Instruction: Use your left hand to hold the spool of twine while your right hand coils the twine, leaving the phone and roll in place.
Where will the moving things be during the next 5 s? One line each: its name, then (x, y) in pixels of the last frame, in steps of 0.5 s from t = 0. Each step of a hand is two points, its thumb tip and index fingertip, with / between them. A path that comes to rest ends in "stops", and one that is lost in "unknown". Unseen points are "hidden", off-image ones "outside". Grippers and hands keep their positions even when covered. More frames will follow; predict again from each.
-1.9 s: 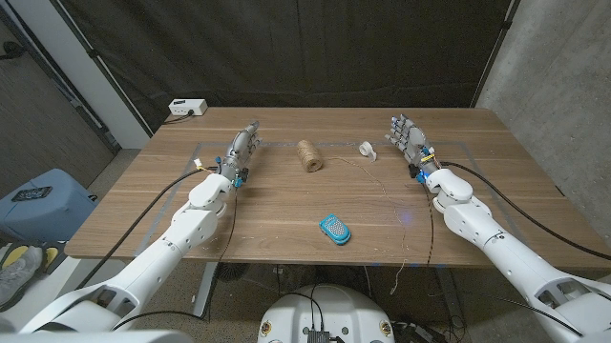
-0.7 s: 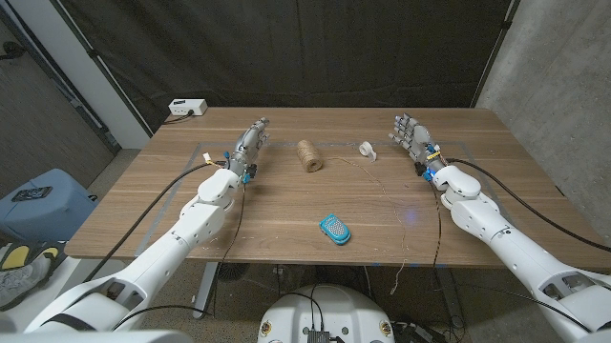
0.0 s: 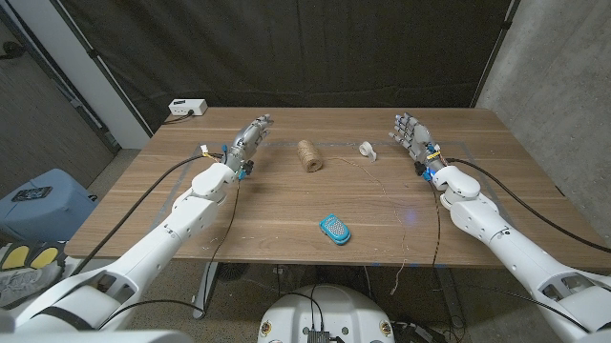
left robot hand: (268, 132)/(268, 115) (272, 125)/(274, 109) (277, 121)/(278, 106) (281, 118)/(282, 104) (284, 119)/(285, 104) (287, 119)/(290, 104) (289, 119)/(294, 103) (290, 120)/(297, 103) (288, 121)/(299, 105) stops

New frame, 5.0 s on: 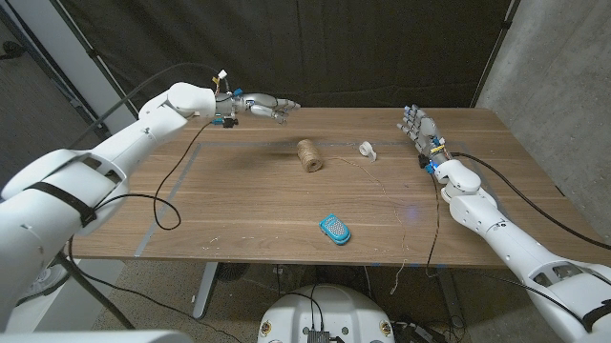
left robot hand: (284, 122)/(300, 107) (284, 123)/(302, 108) (284, 124)/(304, 108) (282, 126)/(304, 110) (280, 128)/(304, 112) (279, 130)/(305, 113) (279, 131)/(307, 116) (281, 133)/(308, 119) (283, 136)/(309, 123) (284, 139)/(311, 127) (285, 142)/(312, 131)
right robot hand: (398, 125)/(414, 106) (399, 125)/(415, 106) (400, 126)/(416, 106) (400, 126)/(417, 106) (401, 127)/(418, 107) (402, 128)/(418, 108) (403, 129)/(419, 109) (405, 129)/(421, 109) (407, 129)/(423, 109) stops

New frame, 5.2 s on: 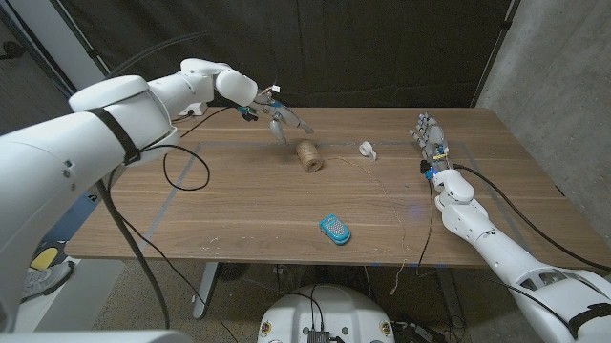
left robot hand: (285, 144)/(312, 132) (285, 145)/(312, 134) (285, 146)/(313, 136) (288, 147)/(316, 138) (290, 148)/(318, 140) (290, 149)/(319, 144) (290, 151)/(320, 147) (291, 152)/(320, 149) (291, 154)/(321, 151) stops
right robot hand: (410, 131)/(426, 113) (411, 133)/(427, 115) (413, 135)/(429, 117) (415, 137)/(432, 119) (418, 139)/(435, 121) (419, 141)/(437, 123) (420, 143)/(439, 125) (421, 145)/(439, 127) (422, 148)/(440, 131) stops

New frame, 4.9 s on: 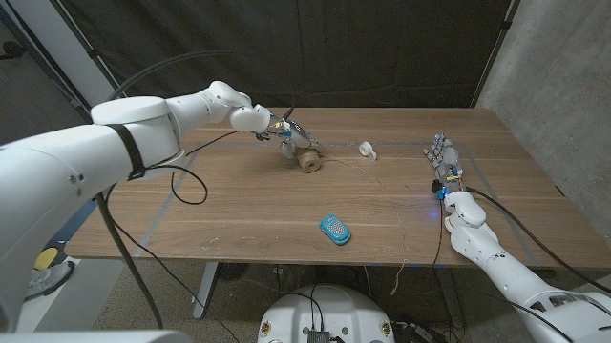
left robot hand: (291, 157)/(321, 153) (292, 159)/(320, 155) (291, 158)/(318, 156) (290, 158)/(317, 156) (289, 157)/(315, 154) (290, 156)/(316, 152) (292, 155)/(317, 152) (293, 154)/(317, 149) (295, 152)/(318, 145) (297, 150)/(320, 142) (299, 148)/(323, 139)

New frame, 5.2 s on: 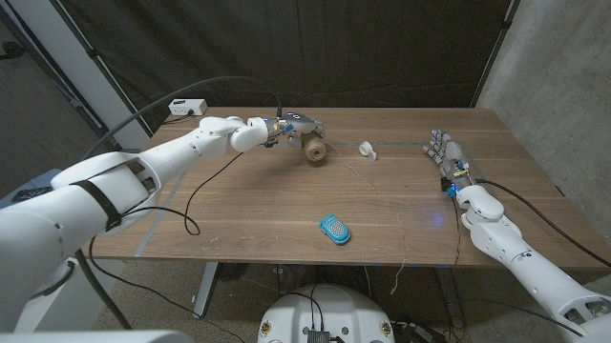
spool of brown twine: (313, 146) (314, 142) (315, 138) (317, 136) (318, 134) (320, 132) (321, 129) (324, 128) (328, 128) stops
left robot hand: (300, 147)/(324, 138) (301, 144)/(324, 133) (302, 143)/(324, 130) (304, 141)/(325, 127) (306, 139)/(326, 124) (308, 137)/(328, 122) (309, 135)/(329, 120) (311, 134)/(332, 119) (315, 133)/(336, 120) stops
right robot hand: (424, 148)/(439, 131) (422, 143)/(436, 124) (416, 140)/(428, 121) (412, 139)/(422, 119) (411, 137)/(418, 117) (408, 134)/(414, 115) (403, 132)/(407, 114) (398, 132)/(402, 114) (395, 134)/(398, 116) (393, 135)/(394, 117) (390, 135)/(390, 118)

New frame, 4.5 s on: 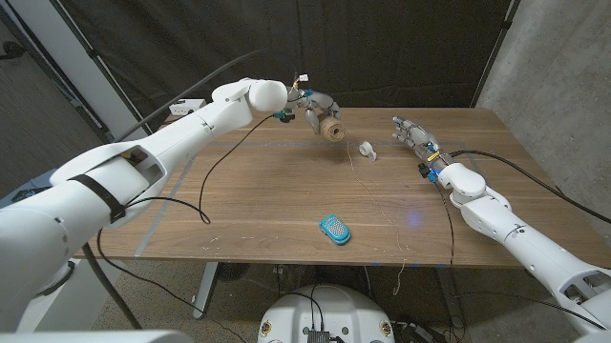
spool of brown twine: (330, 128) (331, 126) (331, 125) (332, 123) (333, 120) (334, 116) (337, 113) (340, 111) (342, 109) stops
left robot hand: (318, 133)/(339, 120) (318, 132)/(339, 118) (318, 131)/(338, 117) (318, 130)/(338, 115) (320, 127)/(339, 111) (321, 124)/(340, 108) (323, 121)/(342, 105) (326, 119)/(345, 102) (328, 117)/(347, 100) stops
right robot hand: (393, 135)/(394, 117) (390, 135)/(391, 118) (387, 135)/(387, 118) (384, 134)/(383, 118) (379, 132)/(378, 115) (375, 130)/(373, 113) (371, 129)/(369, 111) (369, 129)/(366, 111) (365, 131)/(362, 114) (361, 134)/(357, 117) (357, 136)/(352, 119)

